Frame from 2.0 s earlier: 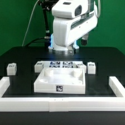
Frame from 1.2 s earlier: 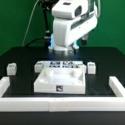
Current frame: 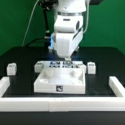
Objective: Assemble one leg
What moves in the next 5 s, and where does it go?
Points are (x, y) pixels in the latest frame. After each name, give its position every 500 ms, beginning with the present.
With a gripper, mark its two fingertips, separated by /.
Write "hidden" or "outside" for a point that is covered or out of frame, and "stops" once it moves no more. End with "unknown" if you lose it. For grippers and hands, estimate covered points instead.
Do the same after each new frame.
white square tabletop: (61, 80) (61, 80) (61, 80) (61, 80) (61, 81) (61, 81) (64, 82) (75, 85) (82, 87) (88, 88) (90, 88)
gripper: (69, 63)/(74, 56) (70, 65)/(72, 58) (69, 73)/(69, 66) (66, 76)/(67, 68) (66, 73)/(67, 71) (66, 72)/(67, 72) (68, 73)/(68, 72) (82, 78)/(82, 77) (88, 78)/(88, 78) (89, 79)/(89, 78) (89, 80)/(88, 77)

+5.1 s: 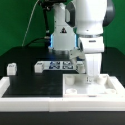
gripper: (89, 80)/(88, 77) (90, 83)/(87, 75) (88, 69)/(89, 63) (86, 68)/(91, 63) (84, 67)/(97, 64) (84, 66)/(100, 64) (85, 64)/(100, 62) (85, 62)/(100, 60) (87, 64)/(102, 62) (86, 63)/(101, 61) (85, 63)/(99, 61)

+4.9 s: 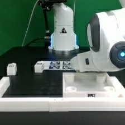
gripper: (84, 63)/(99, 61) (86, 63)/(99, 61) (93, 61)/(94, 60) (93, 49)/(93, 49) (89, 50)/(97, 49) (85, 51)/(100, 49) (83, 53)/(98, 52) (83, 56)/(98, 55) (83, 57)/(98, 56) (83, 60)/(98, 59) (83, 62)/(98, 61)

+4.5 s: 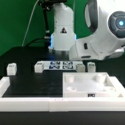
gripper: (83, 60)/(98, 59) (83, 62)/(98, 61) (84, 64)/(99, 63) (83, 64)/(98, 63) (84, 64)/(99, 63) (86, 62)/(100, 61) (85, 63)/(100, 62) (85, 63)/(100, 62) (86, 61)/(101, 60) (87, 63)/(102, 62) (88, 63)/(103, 62)

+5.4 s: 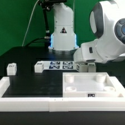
white table leg: (81, 67) (80, 67) (80, 67) (81, 66) (80, 67) (79, 67) (79, 67) stops
gripper: (88, 63)/(102, 62) (85, 63)/(100, 62) (85, 63)/(100, 62) (87, 63)/(101, 62) (86, 63)/(101, 62) (84, 63)/(98, 62) (85, 59)/(100, 58) (86, 63)/(100, 61) (86, 65)/(100, 63) (86, 66)/(99, 65) (89, 65)/(96, 65)

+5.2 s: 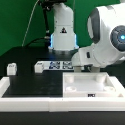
white table leg: (94, 68) (95, 58) (96, 54) (99, 50) (101, 46) (103, 49) (103, 52) (107, 60) (104, 61) (109, 67) (110, 71)
gripper: (89, 65)/(96, 65) (90, 58)/(96, 58) (91, 53)/(98, 53) (90, 51)/(97, 50) (96, 47)/(104, 46) (96, 50)/(104, 49) (97, 53)/(105, 52) (99, 62)/(109, 60) (97, 63)/(106, 62) (102, 69)/(111, 68) (103, 72)/(112, 71)

